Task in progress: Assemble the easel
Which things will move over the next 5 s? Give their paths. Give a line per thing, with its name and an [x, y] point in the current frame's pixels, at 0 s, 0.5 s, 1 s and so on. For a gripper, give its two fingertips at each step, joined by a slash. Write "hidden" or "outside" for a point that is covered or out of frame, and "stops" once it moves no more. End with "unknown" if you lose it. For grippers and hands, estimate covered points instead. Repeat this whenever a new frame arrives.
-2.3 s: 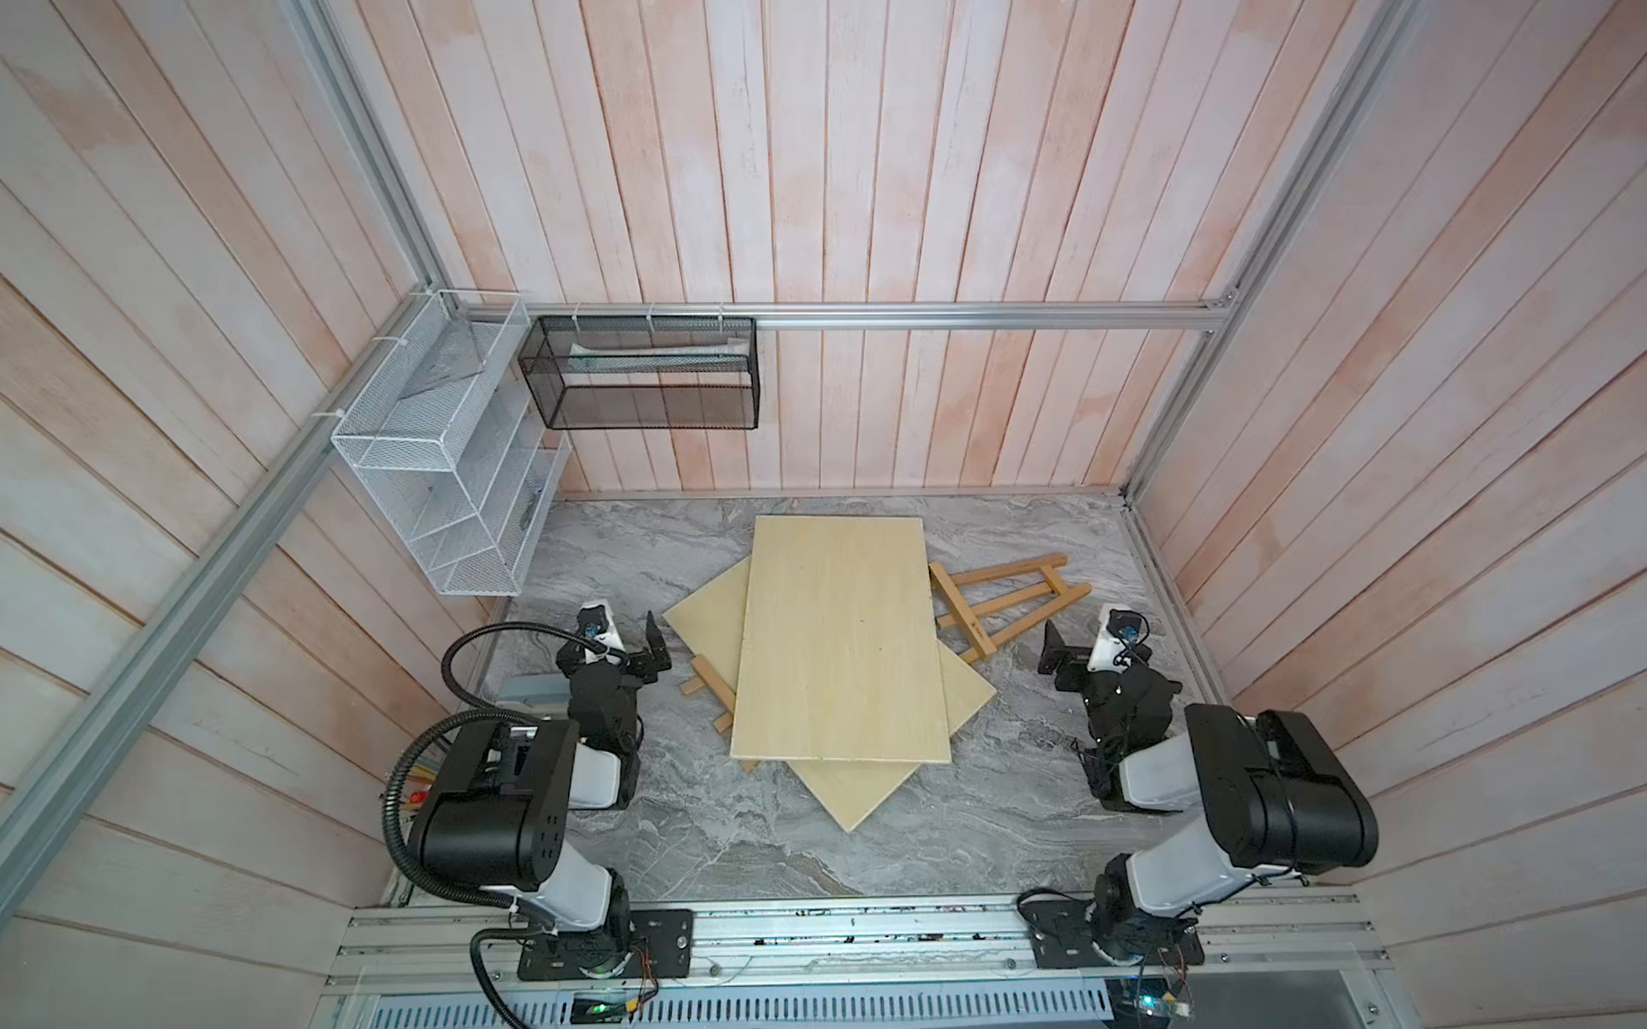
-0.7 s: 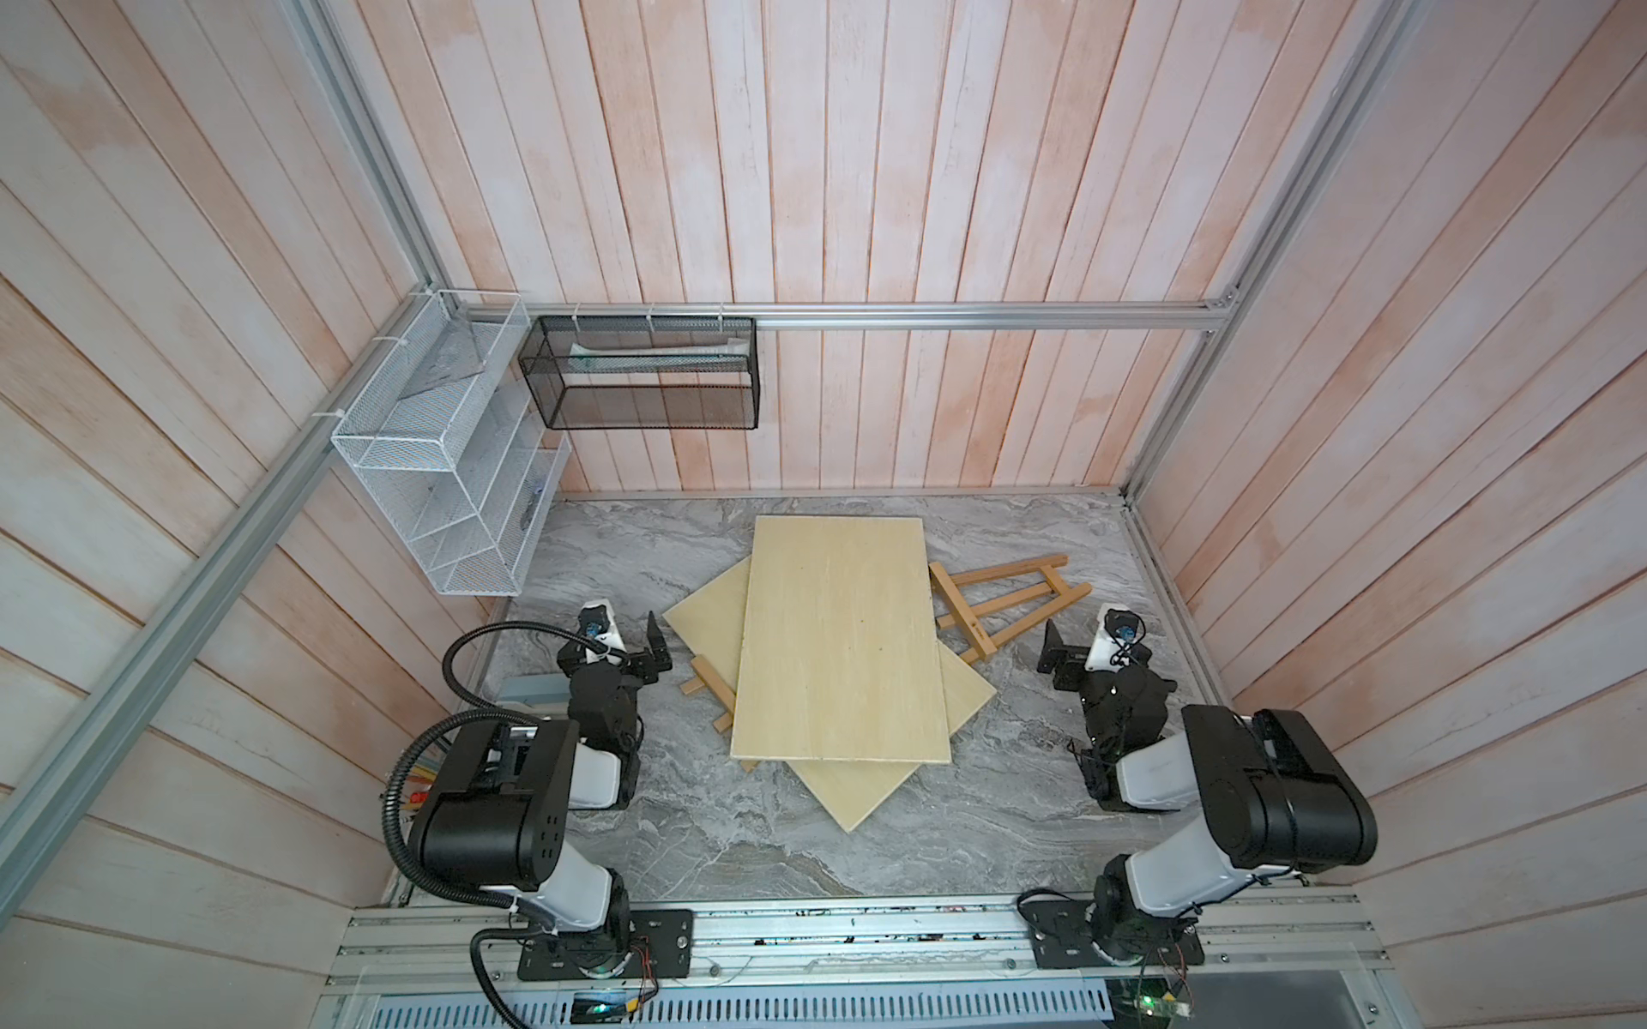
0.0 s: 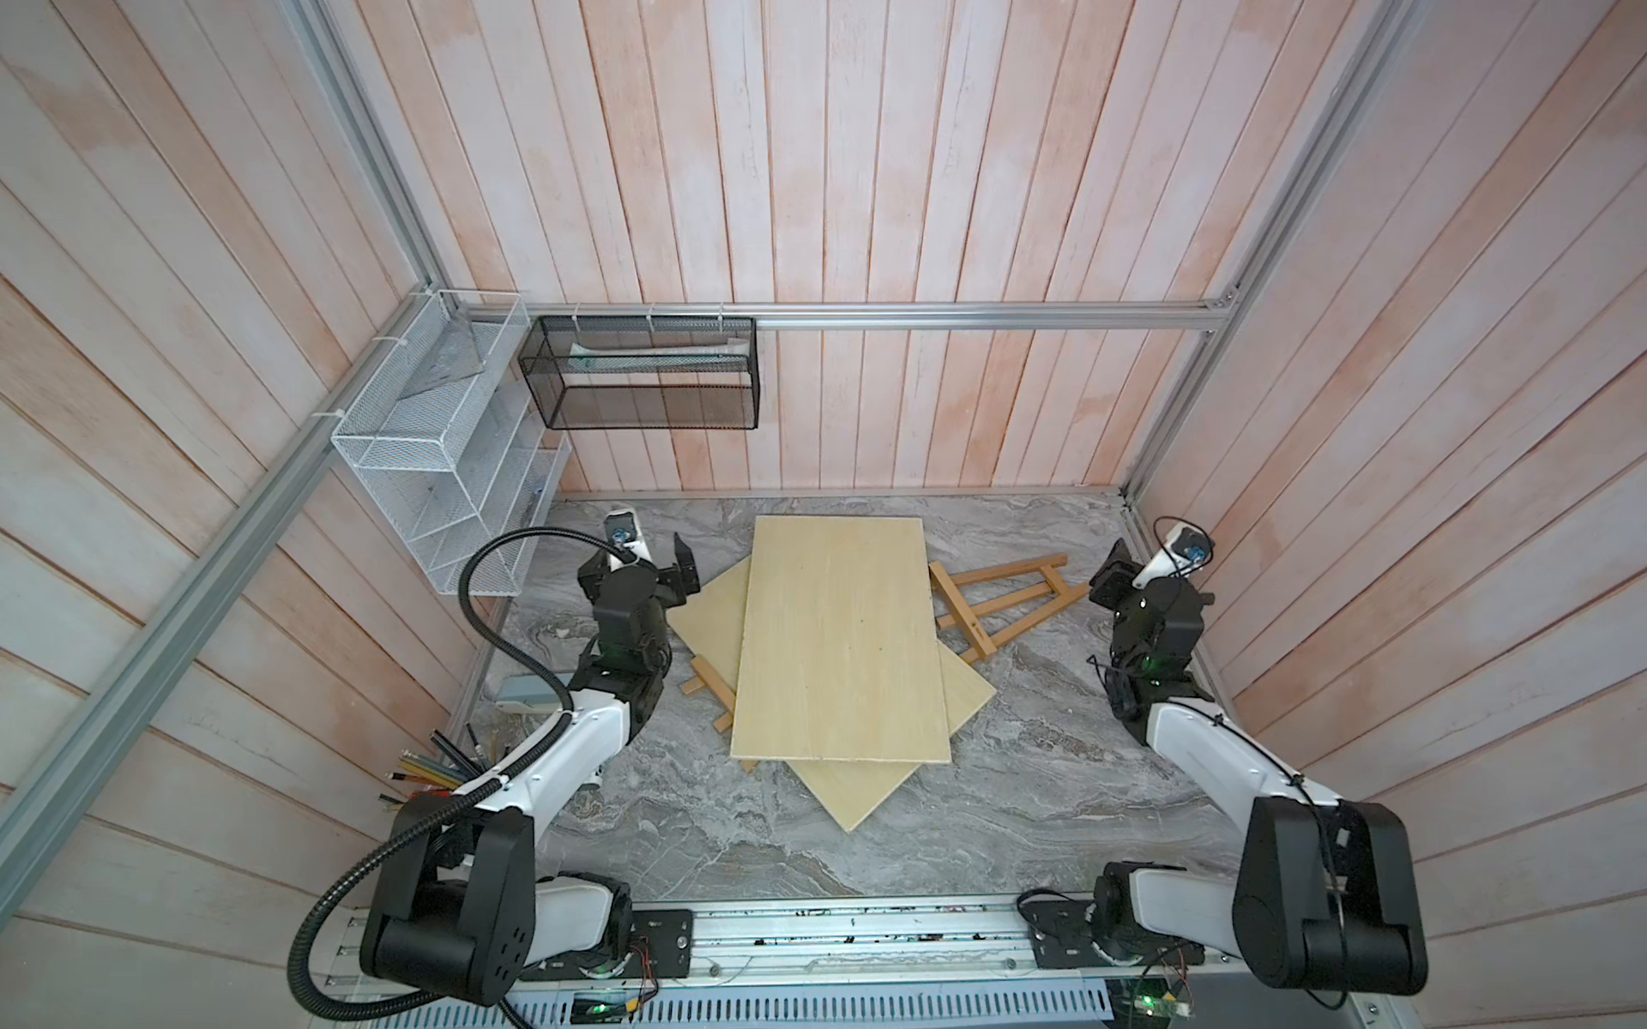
small wooden easel: [998, 605] [998, 605] [998, 605] [998, 605] [1005, 606] [1050, 609] [1067, 589] [1014, 566] [940, 549] [919, 558] [911, 561]
robot's left gripper: [605, 550]/[674, 537] [689, 601]/[746, 579] [694, 619]/[751, 596] [695, 621]/[752, 598] [693, 622]/[750, 600] [680, 615]/[738, 592] [694, 598]/[750, 576] [774, 583]/[827, 576] [834, 592]/[879, 603] [843, 602]/[887, 612] [822, 601]/[868, 602]
robot's right gripper: [1120, 544]/[1159, 561] [1059, 583]/[1089, 605] [1025, 601]/[1053, 622] [1028, 615]/[1054, 635] [1036, 611]/[1045, 619] [1098, 624]/[1106, 634] [1096, 593]/[1102, 603] [1038, 541]/[1046, 548] [961, 534]/[967, 540] [933, 542]/[939, 548] [920, 542]/[925, 548]

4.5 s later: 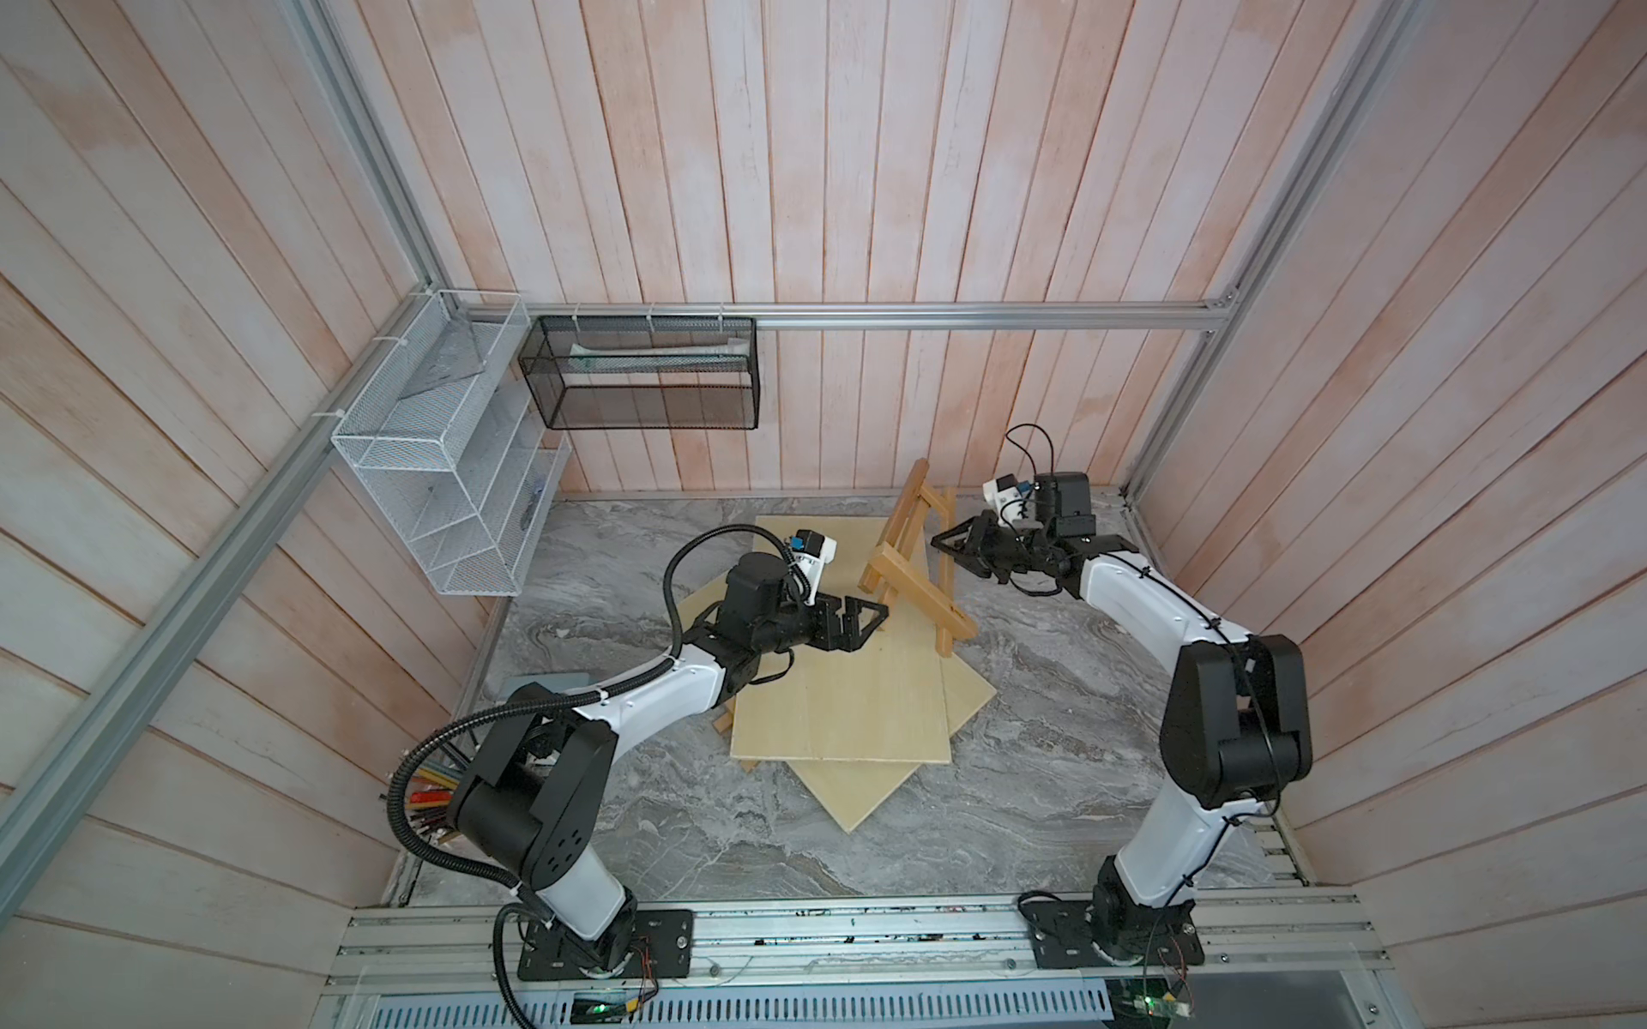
small wooden easel: [919, 558] [911, 561] [921, 548] [1050, 502] [1048, 536] [1032, 532] stops
robot's left gripper: [843, 602]/[887, 612] [822, 601]/[868, 602] [786, 600]/[835, 589] [706, 606]/[759, 578] [695, 623]/[746, 592] [704, 627]/[756, 599] [711, 633]/[763, 606] [727, 632]/[778, 607] [738, 635]/[789, 612] stops
robot's right gripper: [933, 542]/[939, 548] [920, 542]/[925, 548] [940, 528]/[944, 533] [1085, 497]/[1096, 503] [1104, 531]/[1116, 537] [1078, 524]/[1090, 530] [1043, 529]/[1082, 545] [998, 535]/[1033, 547] [918, 596]/[943, 609] [905, 587]/[924, 598] [894, 563]/[902, 573]

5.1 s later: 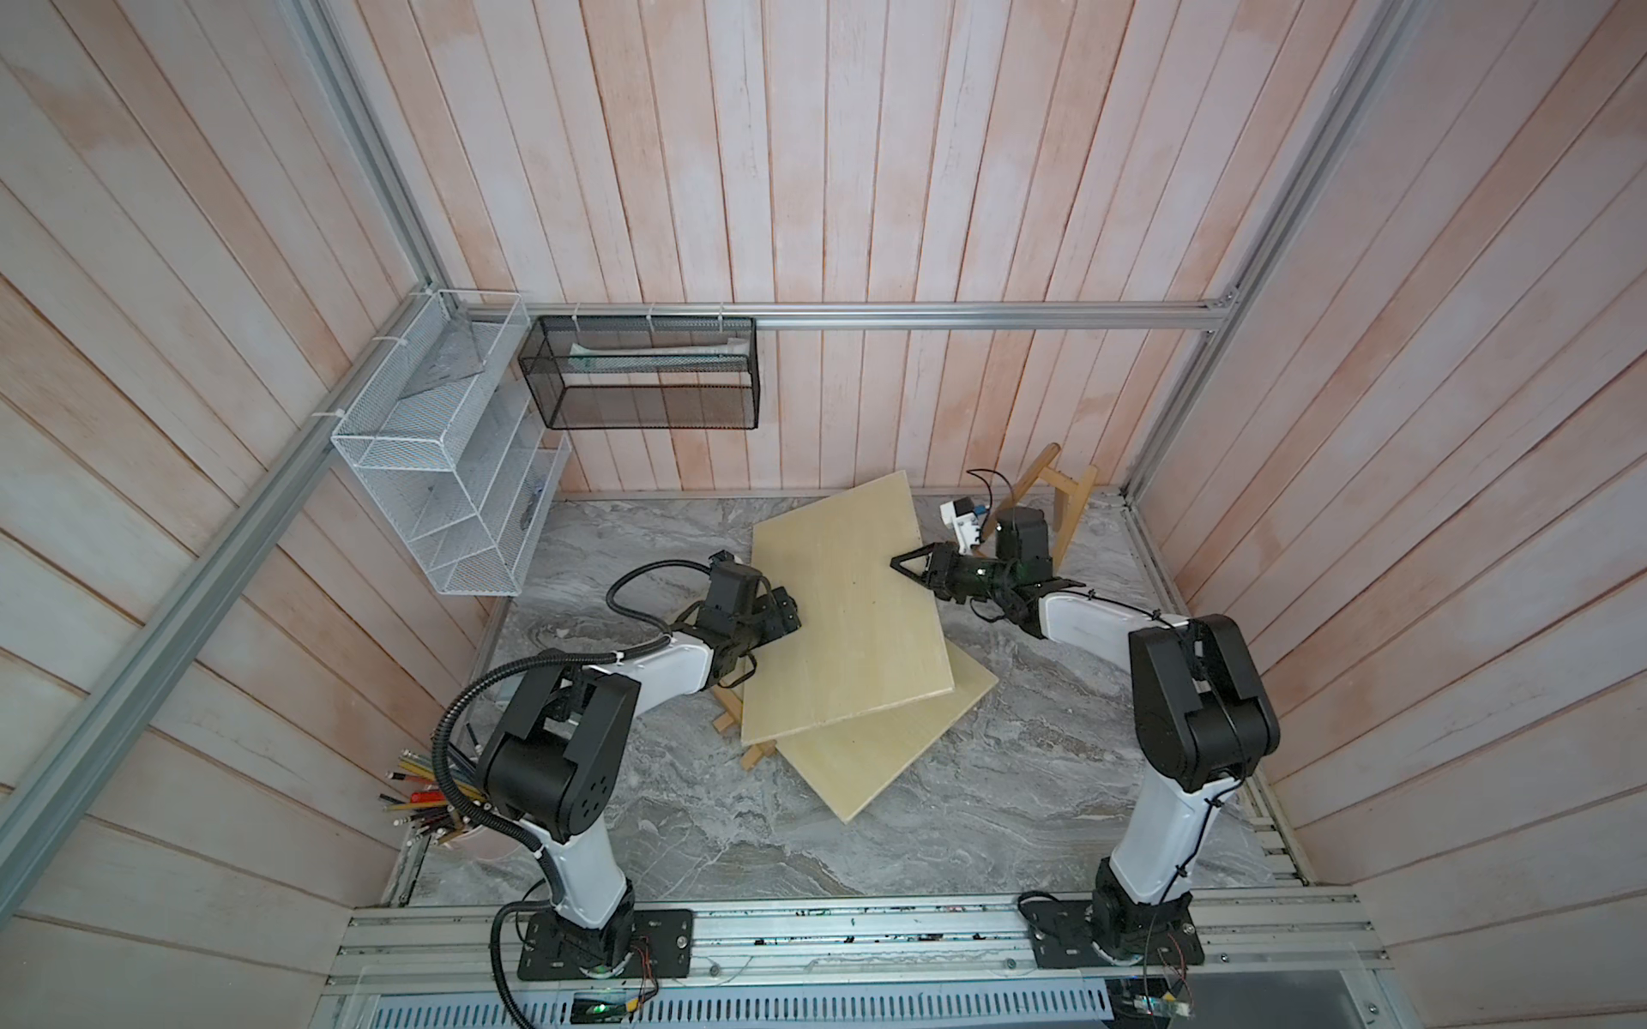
light plywood board: [839, 607] [841, 599] [862, 543] [970, 508] [1042, 495] [1054, 516] [1047, 523] [1049, 524] [1058, 514] [1076, 507] [1083, 504]
robot's left gripper: [752, 627]/[796, 607] [752, 615]/[797, 594] [724, 596]/[769, 570] [721, 607]/[765, 580] [712, 626]/[756, 597] stops
robot's right gripper: [891, 562]/[897, 569] [894, 557]/[899, 560] [901, 484]/[904, 483] [974, 464]/[978, 462] [1077, 429]/[1081, 426] [1058, 461]/[1062, 459] [1048, 470]/[1052, 467] [1049, 468]/[1053, 465] [1060, 438]/[1069, 433] [1059, 422]/[1090, 406] [1073, 392]/[1116, 377]

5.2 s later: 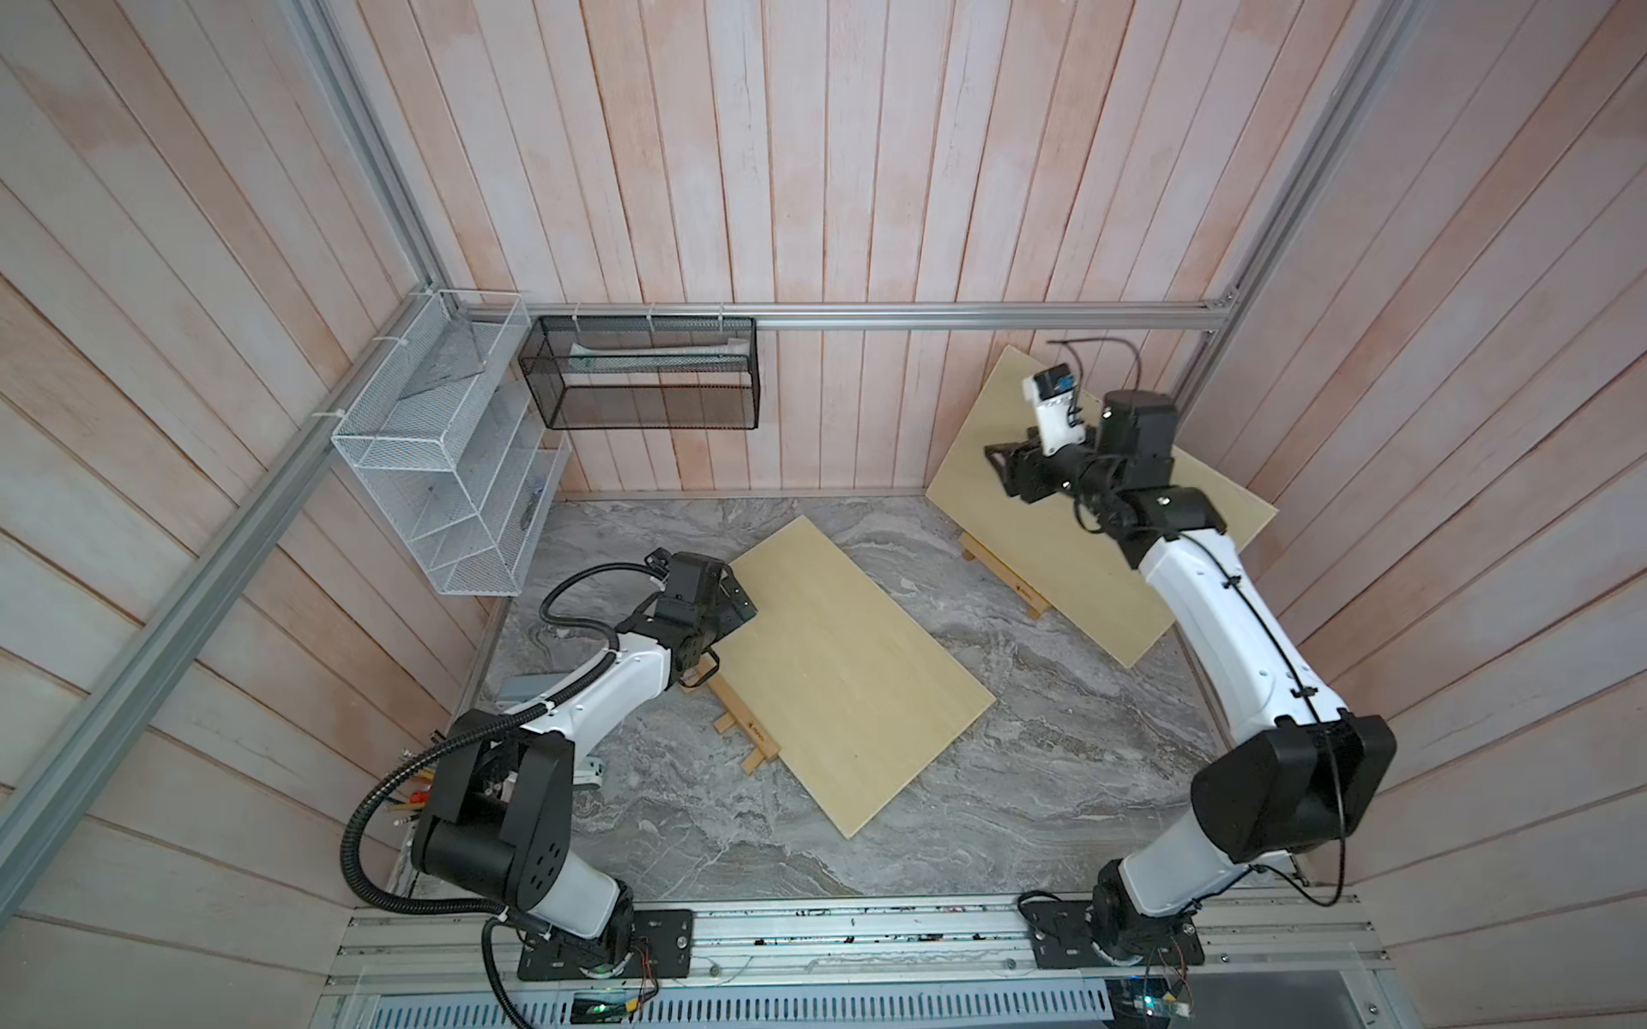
light plywood board: [829, 666] [828, 667] [827, 668] [824, 666] [815, 652] [815, 627] [855, 550] [905, 465] [939, 472] [979, 461] [1036, 431]
small wooden easel: [777, 682] [776, 681] [775, 680] [774, 671] [769, 661] [770, 658] [772, 656] [772, 656] [779, 652] [825, 627] [850, 619]
robot's left gripper: [689, 631]/[740, 597] [680, 664]/[734, 639] [693, 705]/[742, 686] [711, 677]/[741, 665] [706, 656]/[731, 647] [703, 651]/[735, 637] [709, 650]/[747, 632] [707, 651]/[743, 633] [713, 667]/[722, 663] [782, 636]/[790, 631] [816, 637]/[822, 633]
robot's right gripper: [988, 452]/[1027, 436] [903, 606]/[929, 607] [895, 623]/[916, 627] [894, 640]/[904, 644] [878, 626]/[882, 628] [875, 609]/[877, 610] [934, 518]/[936, 518] [989, 482]/[992, 481] [1003, 487]/[1006, 486] [1039, 475]/[1043, 475] [1095, 449]/[1100, 449]

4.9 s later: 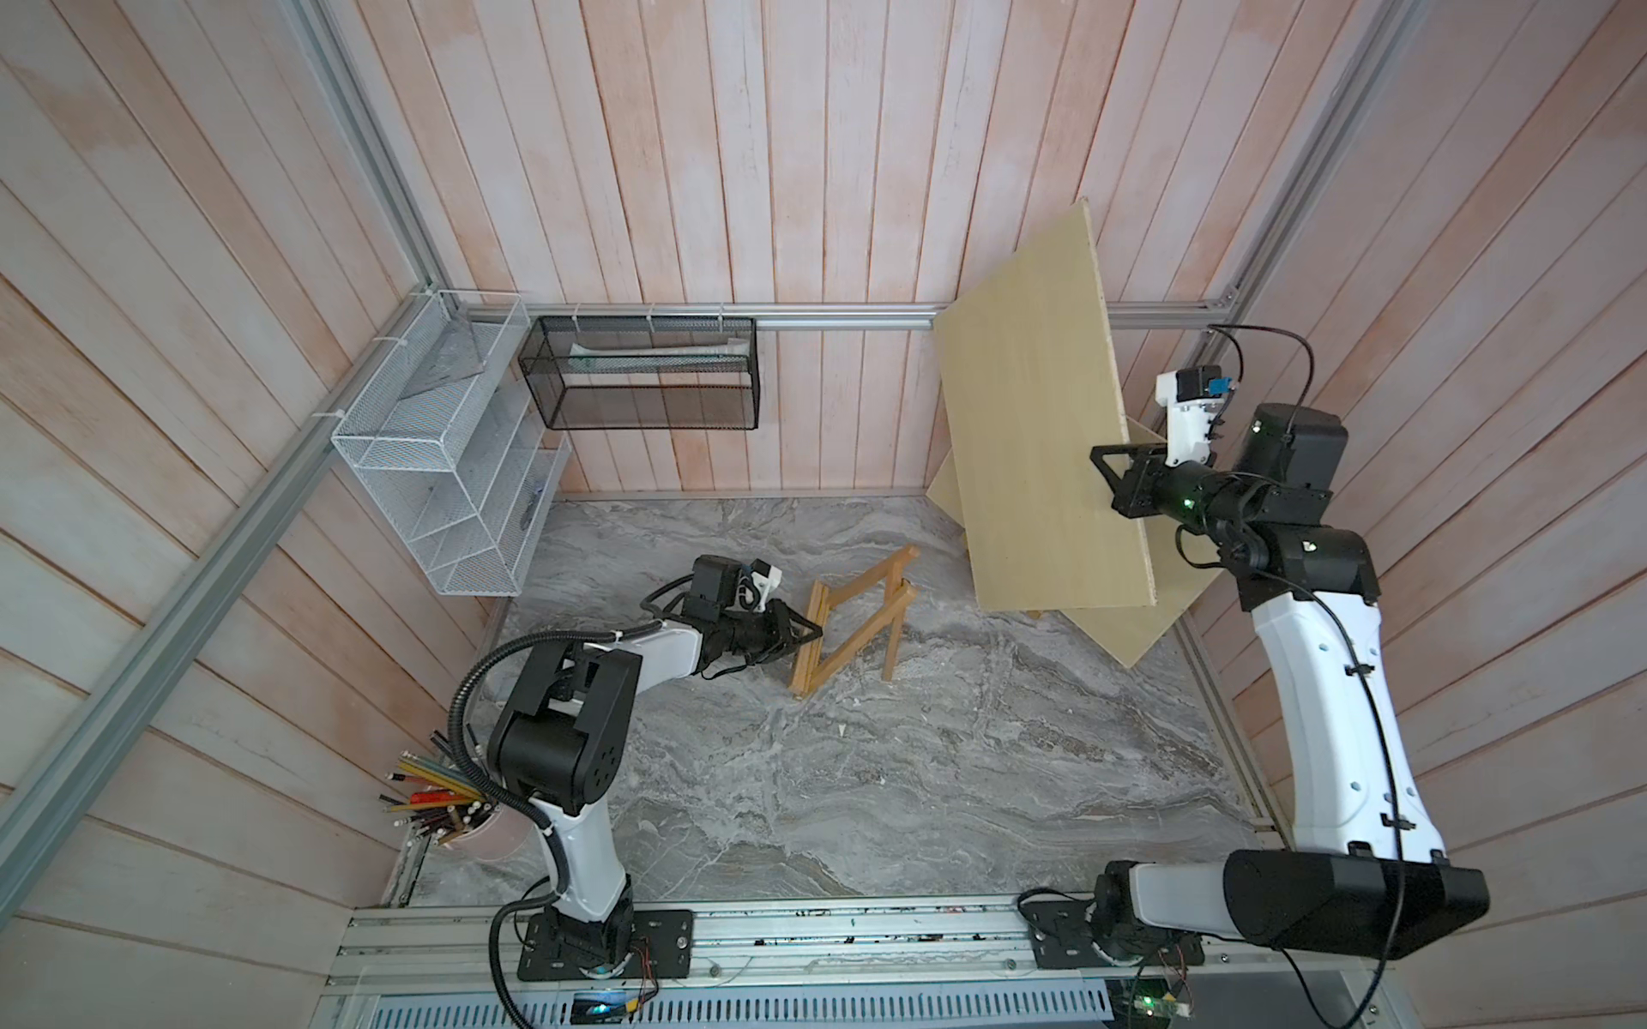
light plywood board: [1037, 430] [1032, 437] [1022, 450] [1011, 448] [1006, 440] [978, 409] [862, 553] [880, 558] [870, 534] [861, 524] [857, 522]
small wooden easel: [852, 620] [839, 615] [826, 592] [829, 571] [836, 571] [831, 581] [831, 581] [838, 573] stops
robot's left gripper: [814, 637]/[821, 633] [798, 636]/[805, 631] [775, 621]/[783, 616] [782, 606]/[789, 600] [766, 628]/[801, 597] [736, 634]/[788, 606] [643, 597]/[699, 562] [616, 611]/[673, 574] [622, 617]/[679, 580] stops
robot's right gripper: [1094, 450]/[1099, 450] [1094, 455]/[1098, 455] [1083, 465]/[1088, 465] [1076, 464]/[1080, 464] [1075, 461]/[1079, 461] [1077, 451]/[1080, 449] [938, 541]/[941, 539] [930, 534]/[934, 533] [907, 504]/[910, 503] [898, 491]/[902, 490] [882, 456]/[902, 449]

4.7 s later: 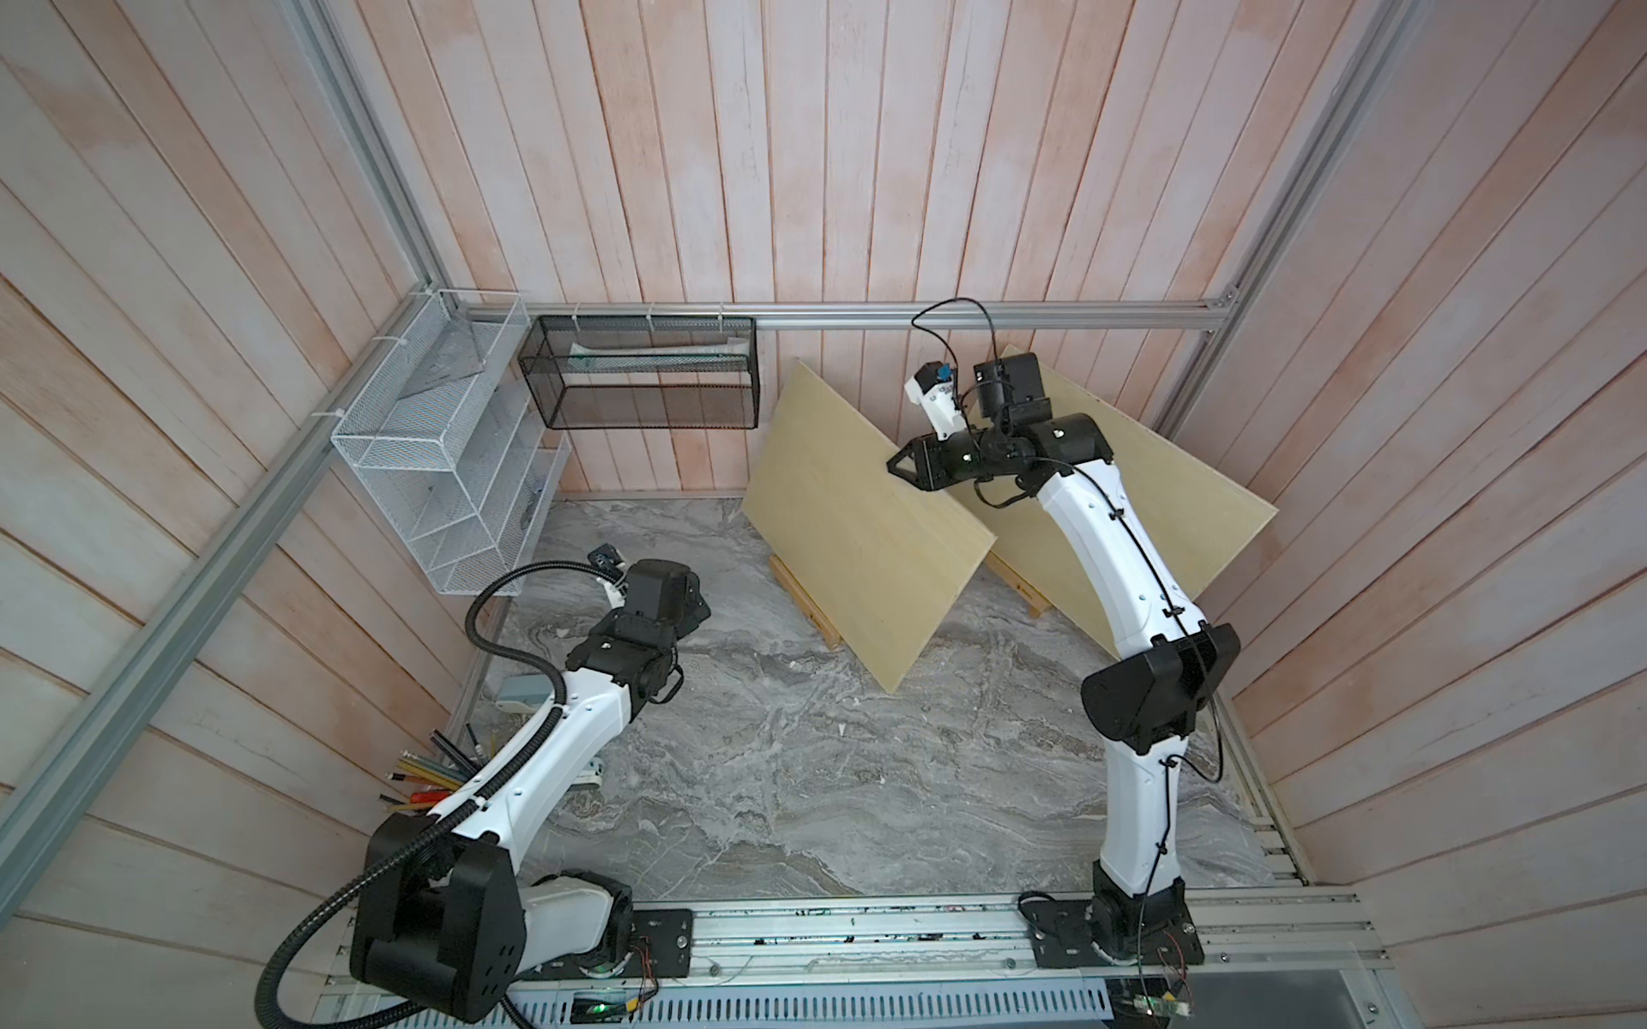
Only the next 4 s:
robot's left gripper: [623, 625]/[681, 589] [618, 625]/[676, 588] [610, 633]/[671, 600] [581, 677]/[643, 650] [585, 649]/[647, 629] [584, 638]/[646, 624] stops
robot's right gripper: [888, 468]/[901, 463] [895, 447]/[921, 438] [1079, 507]/[1125, 518] [1056, 612]/[1120, 628] stops

